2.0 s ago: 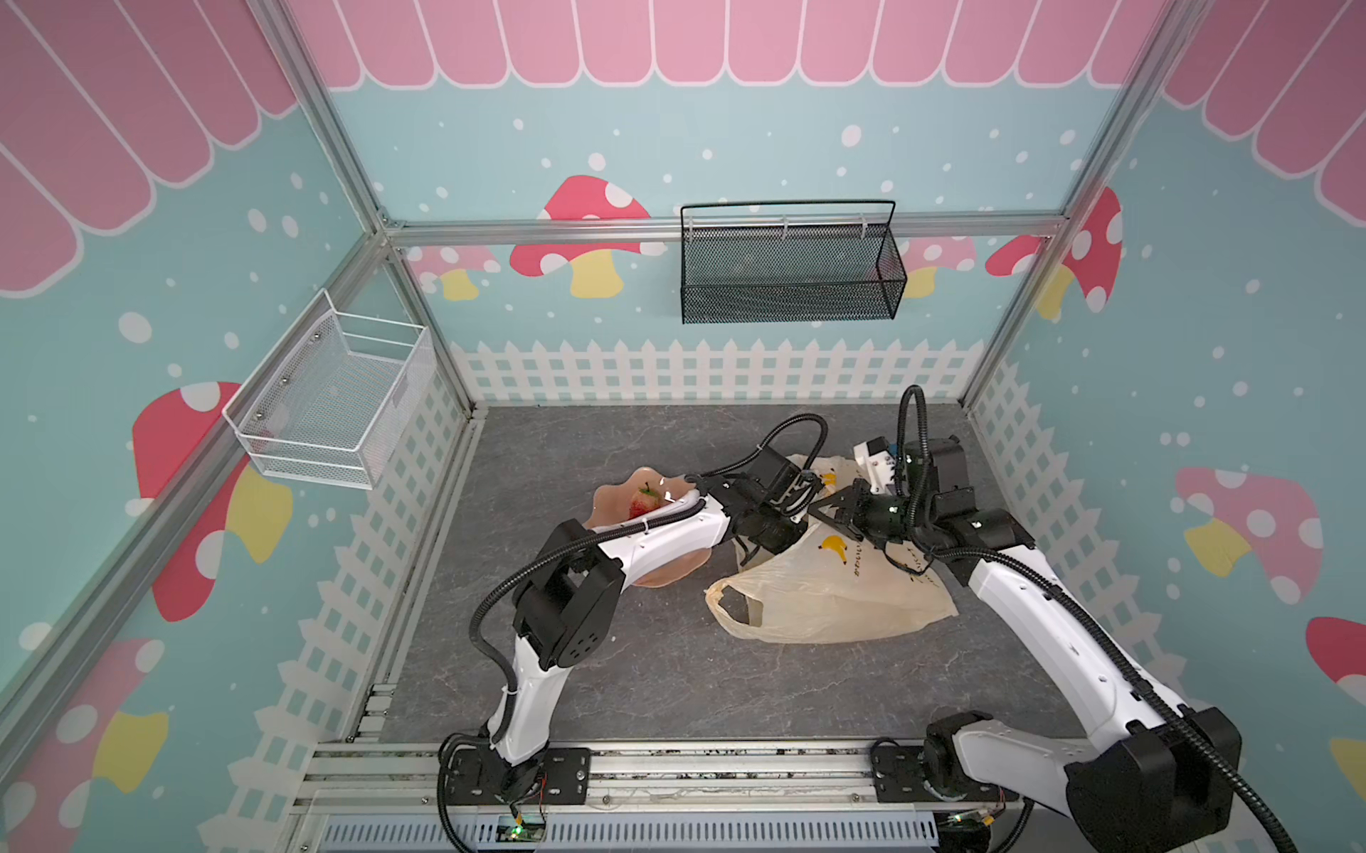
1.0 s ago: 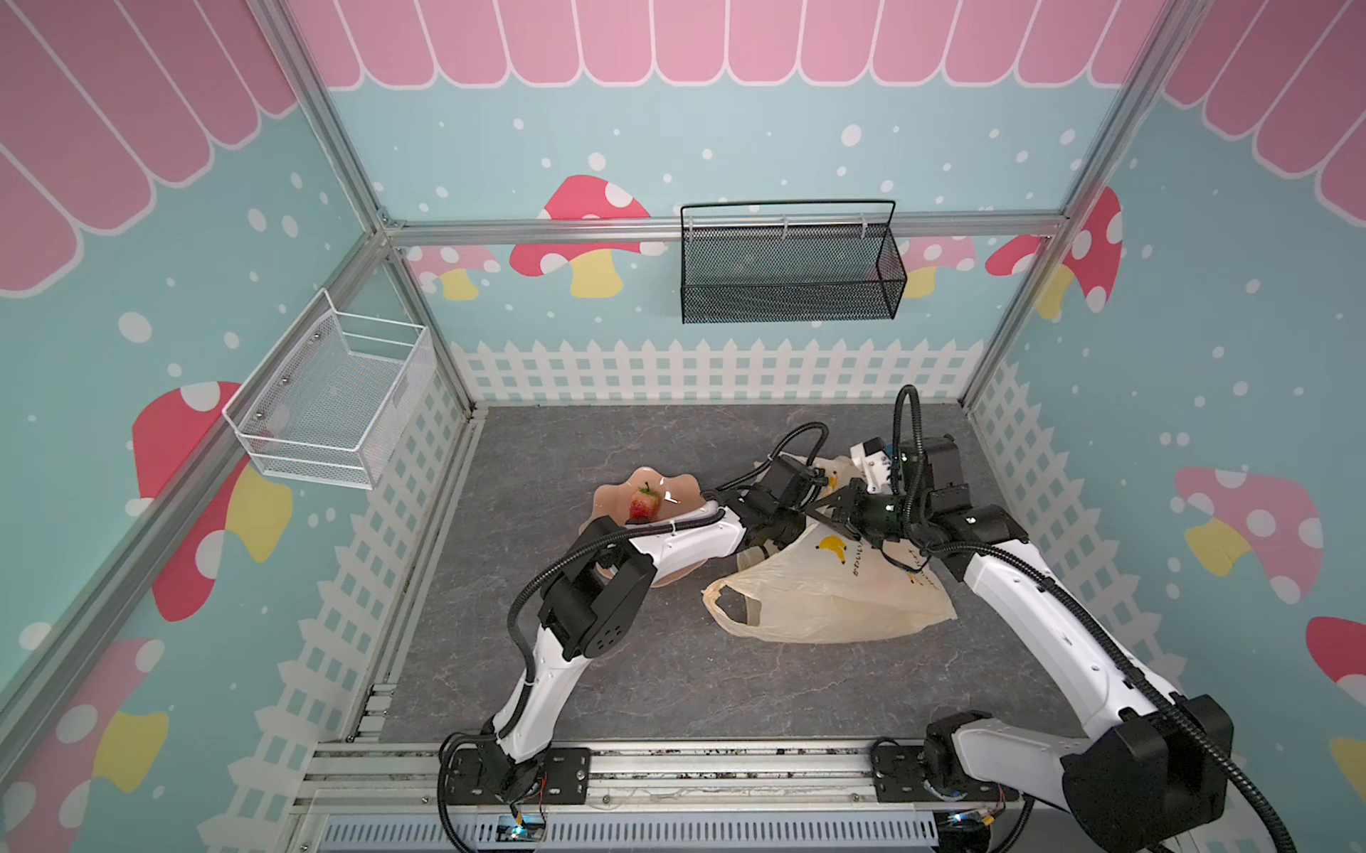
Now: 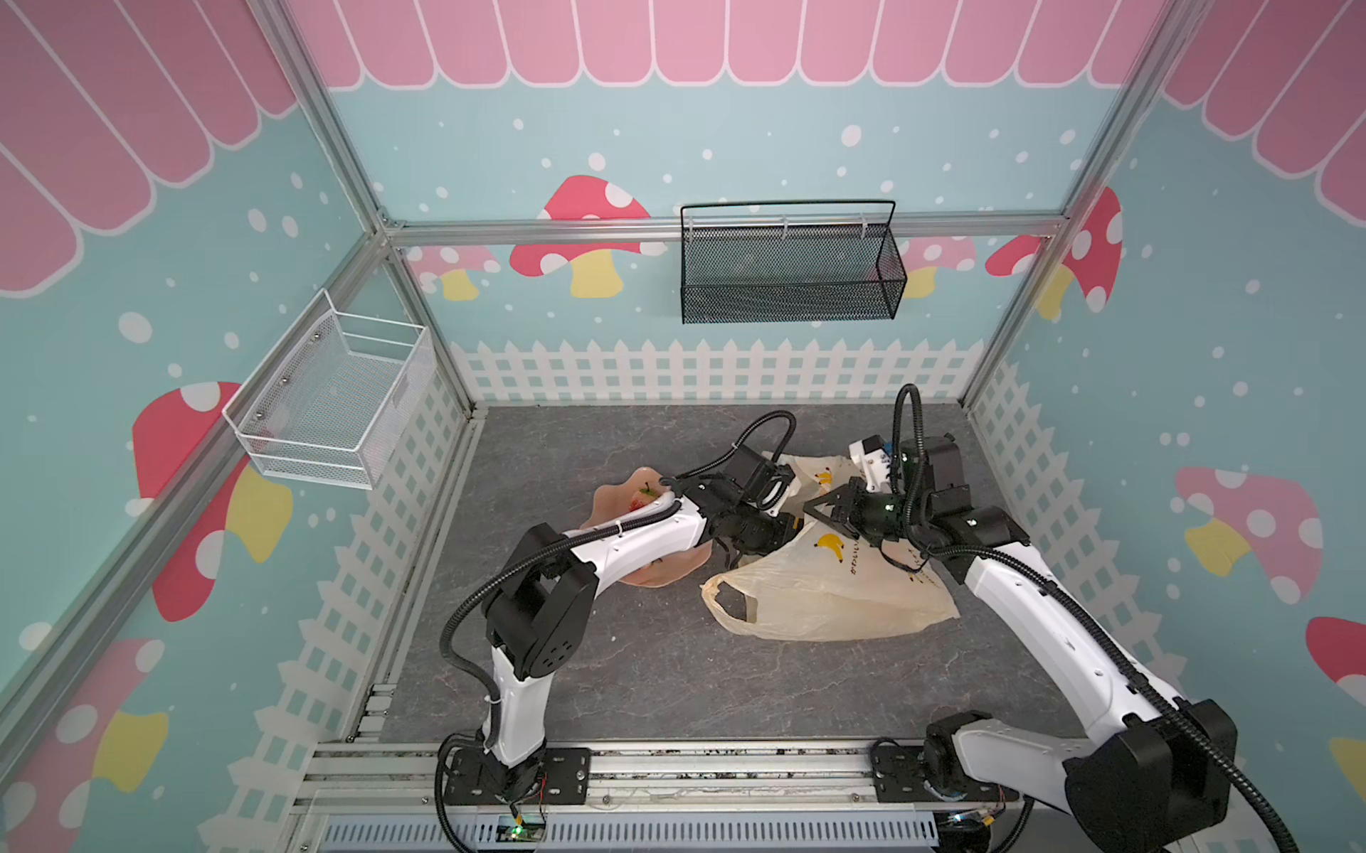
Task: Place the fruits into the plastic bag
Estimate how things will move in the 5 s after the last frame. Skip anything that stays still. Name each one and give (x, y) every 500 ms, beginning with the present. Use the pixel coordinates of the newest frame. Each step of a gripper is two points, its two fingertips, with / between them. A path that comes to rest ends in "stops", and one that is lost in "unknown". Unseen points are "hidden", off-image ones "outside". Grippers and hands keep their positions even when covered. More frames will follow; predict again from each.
left gripper: (788, 548)/(803, 522) (766, 554)/(778, 530) (701, 554)/(726, 539) (633, 554)/(672, 548) (613, 556)/(657, 551) (613, 567)/(656, 559) (614, 563)/(657, 555) (619, 556)/(659, 549) (625, 556)/(656, 550) (625, 551)/(651, 547) (619, 540)/(647, 536)

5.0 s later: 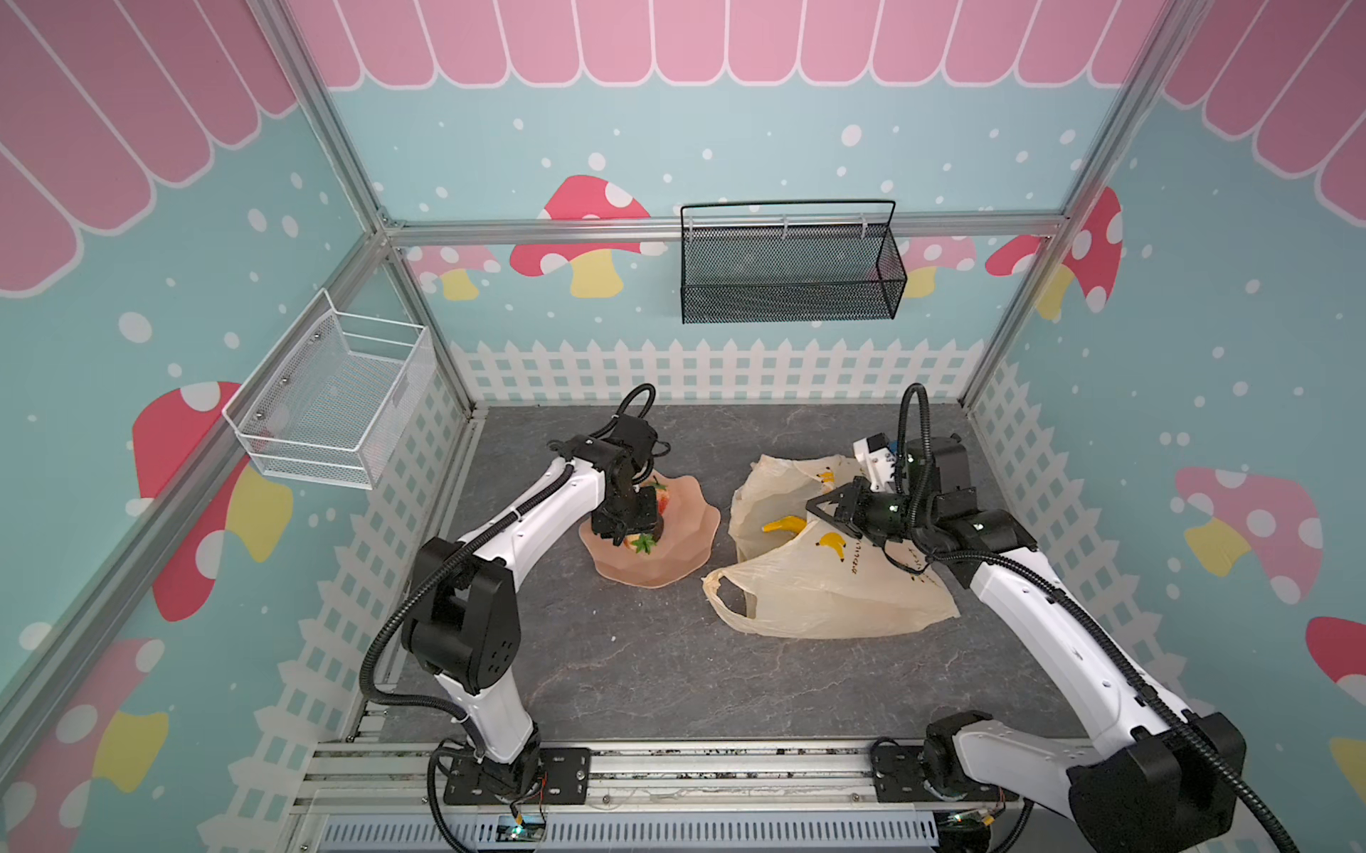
peach-colored fruit with green leaves: (636, 535) (679, 542) hidden hidden hidden hidden hidden hidden hidden hidden hidden
left gripper: (619, 540)/(647, 535) (668, 546)/(691, 537) (719, 576)/(738, 561) (746, 583)/(761, 566) (776, 576)/(790, 559) (806, 565)/(819, 547) (824, 559)/(836, 541) (829, 554)/(842, 530) (806, 546)/(821, 518) (777, 533)/(790, 506) (748, 519)/(759, 495)

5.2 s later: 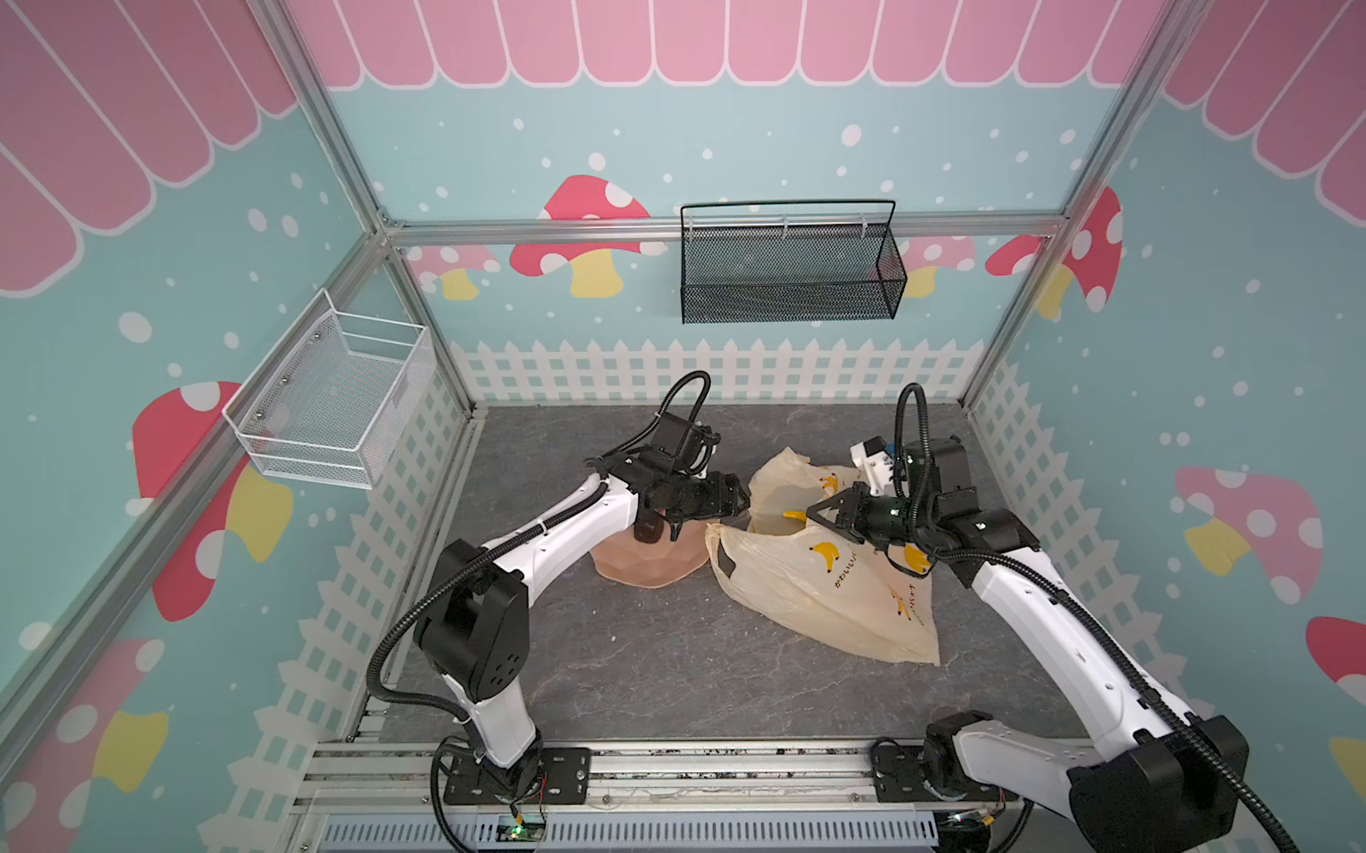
left gripper: (736, 514)/(747, 490) (696, 522)/(716, 507) (656, 531)/(685, 524) (624, 538)/(660, 538) (628, 539)/(660, 539) (636, 528)/(663, 525) (645, 512)/(668, 503) (706, 532)/(723, 519) (745, 561)/(760, 545) (769, 588)/(784, 571) (793, 583)/(808, 566)

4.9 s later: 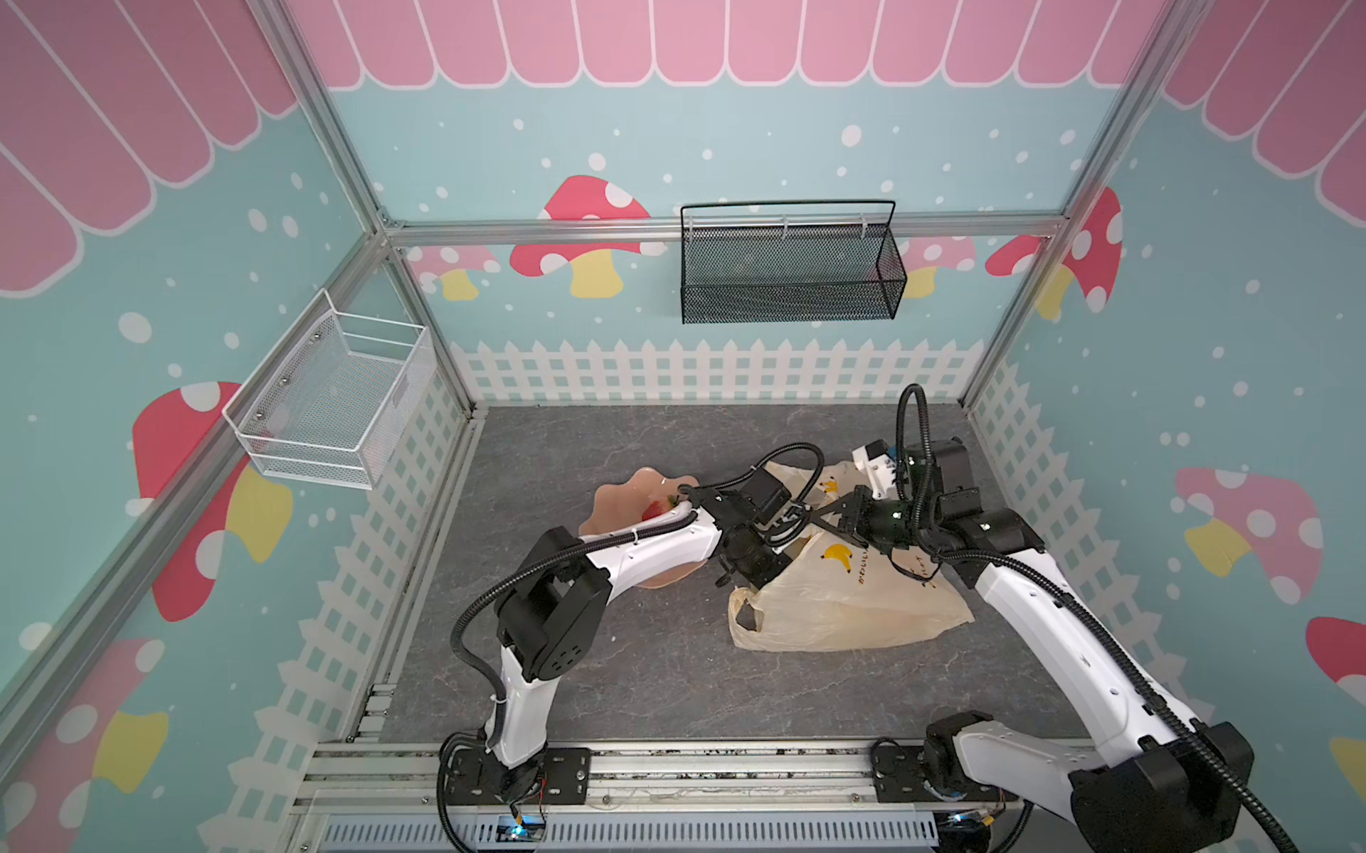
left gripper: (788, 586)/(803, 569) (815, 569)/(828, 552) (832, 565)/(847, 543) (825, 566)/(844, 538) (810, 564)/(827, 537) (789, 565)/(806, 540) (771, 563)/(785, 534) (709, 534)/(728, 509) (670, 527)/(695, 508) (652, 522)/(683, 513) (639, 519)/(676, 518)

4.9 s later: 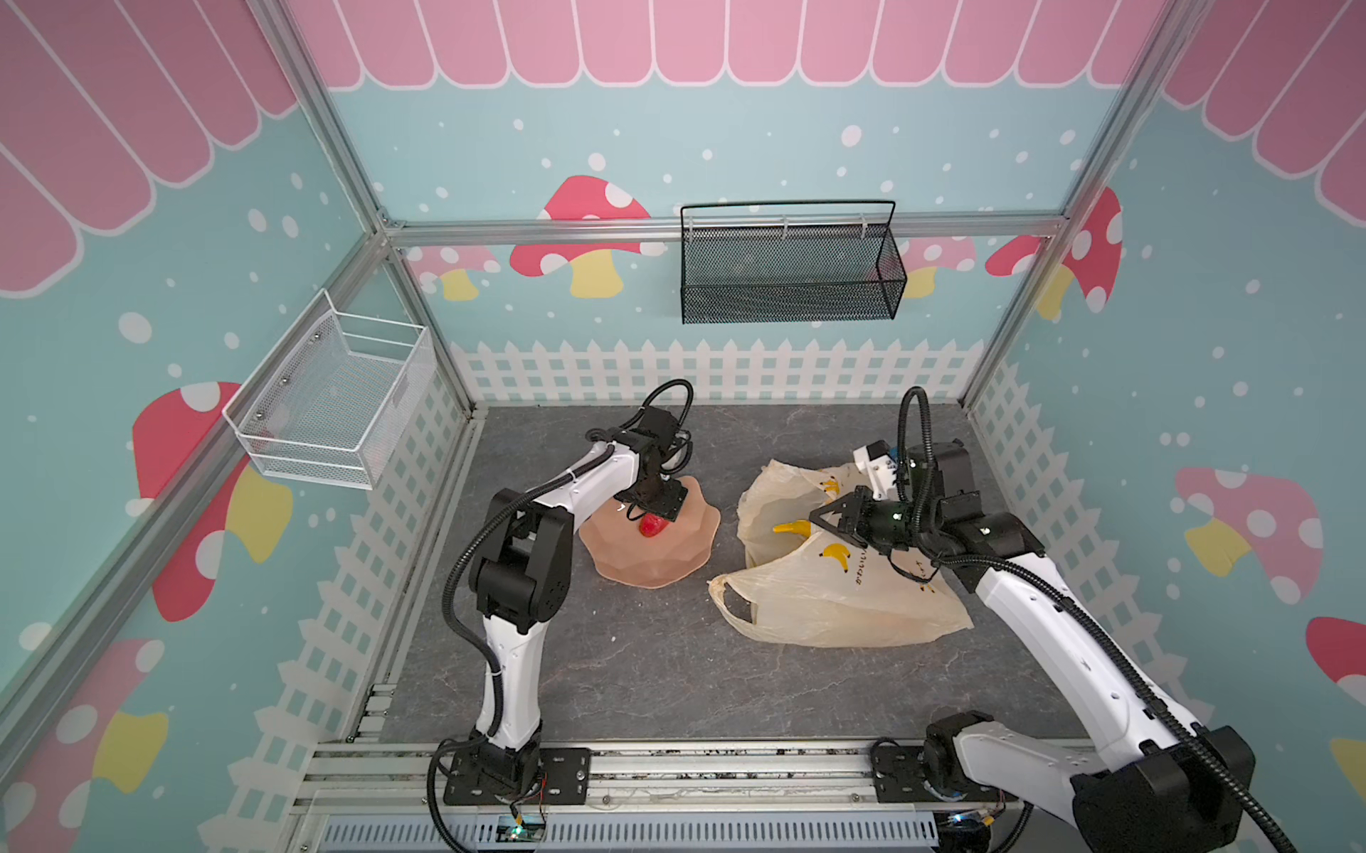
red strawberry: (653, 520) (651, 527) (651, 531) (652, 531) (652, 531) (651, 525) (674, 525) (714, 532) (735, 545) hidden hidden
left gripper: (640, 518)/(677, 516) (634, 522)/(672, 527) (630, 533)/(668, 537) (636, 532)/(667, 536) (638, 531)/(666, 535) (638, 525)/(666, 529) (663, 530)/(687, 526) (705, 545)/(723, 528) (727, 562)/(742, 541) (759, 579)/(774, 559) (792, 586)/(807, 567)

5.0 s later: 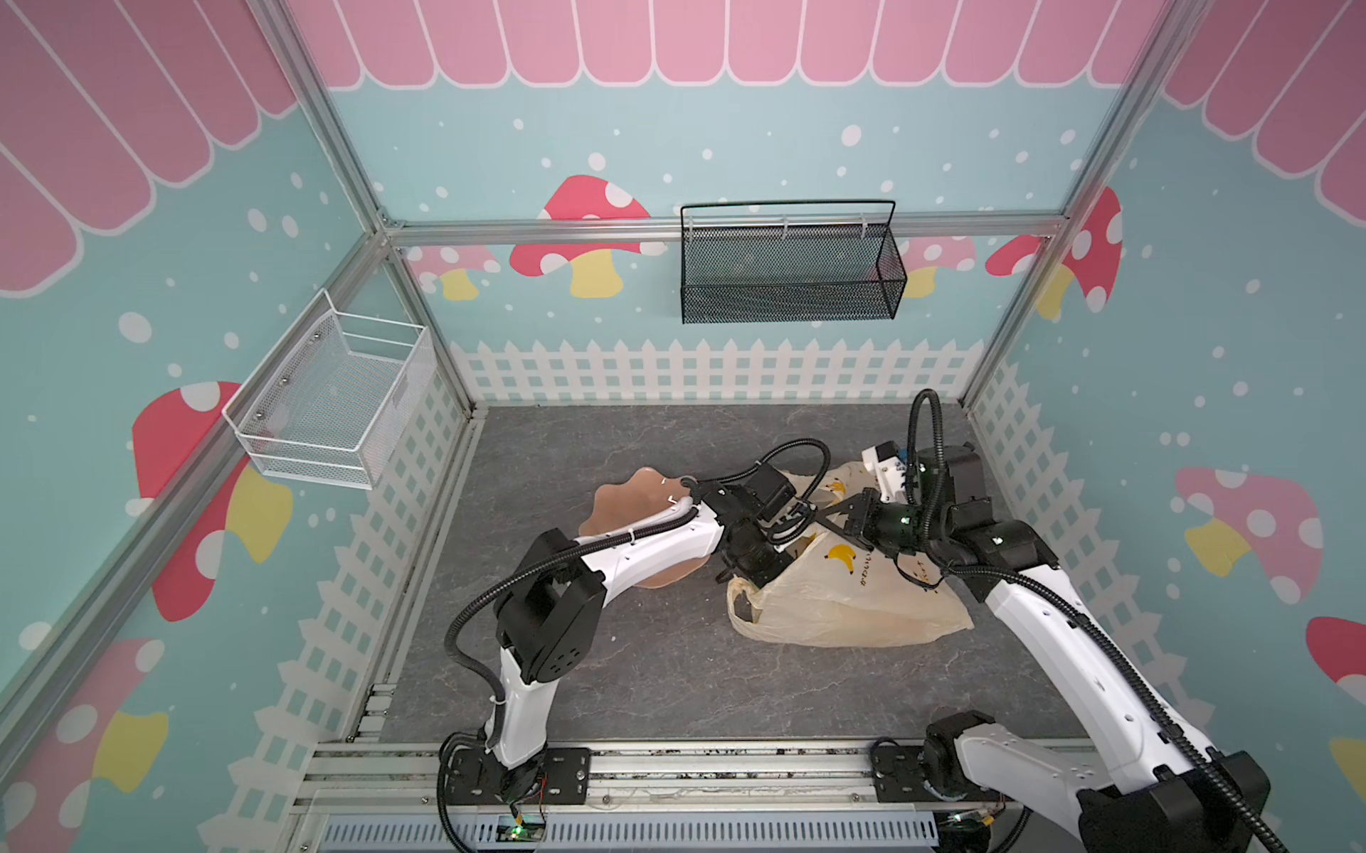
left gripper: (792, 586)/(807, 567) (809, 580)/(824, 561) (828, 578)/(843, 554) (809, 576)/(826, 548) (788, 566)/(803, 543) (769, 554)/(784, 541) (738, 532)/(753, 519) (736, 514)/(751, 502) (744, 508)/(759, 499) (749, 504)/(764, 495) (756, 495)/(771, 484)
right gripper: (815, 514)/(817, 518) (815, 514)/(817, 518) (815, 514)/(817, 518) (813, 514)/(815, 518) (813, 514)/(815, 518) (813, 514)/(815, 518) (813, 516)/(815, 520) (817, 525)/(819, 529) (832, 545)/(835, 550) (841, 553)/(843, 559) (841, 554)/(843, 561)

